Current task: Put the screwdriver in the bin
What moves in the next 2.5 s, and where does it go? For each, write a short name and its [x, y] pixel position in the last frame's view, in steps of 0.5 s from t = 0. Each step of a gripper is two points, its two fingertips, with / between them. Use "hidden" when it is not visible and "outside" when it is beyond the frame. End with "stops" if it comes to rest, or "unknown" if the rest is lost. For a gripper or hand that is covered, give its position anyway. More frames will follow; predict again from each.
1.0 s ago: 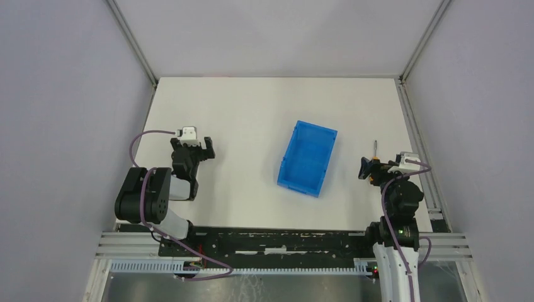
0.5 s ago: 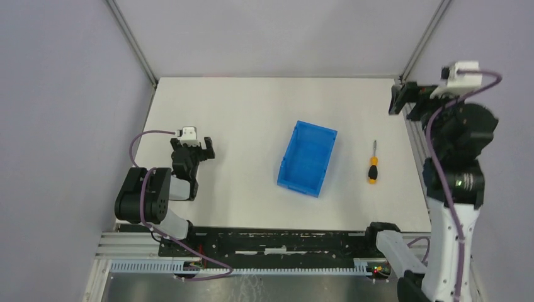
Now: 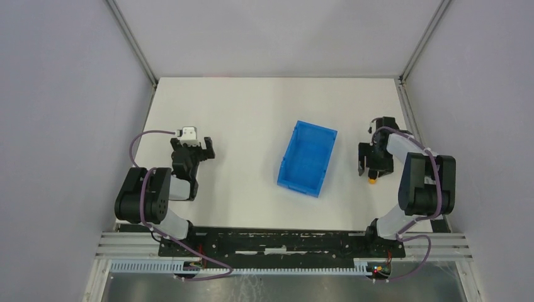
orange and black screwdriver: [373, 165] [383, 130] [368, 108] [310, 151] [301, 163] [299, 166]
right gripper: [360, 174]/[384, 174] [377, 140]/[387, 141] [362, 121]/[372, 121] [306, 158]/[316, 158] [297, 150]/[316, 152] [325, 152]/[344, 156]

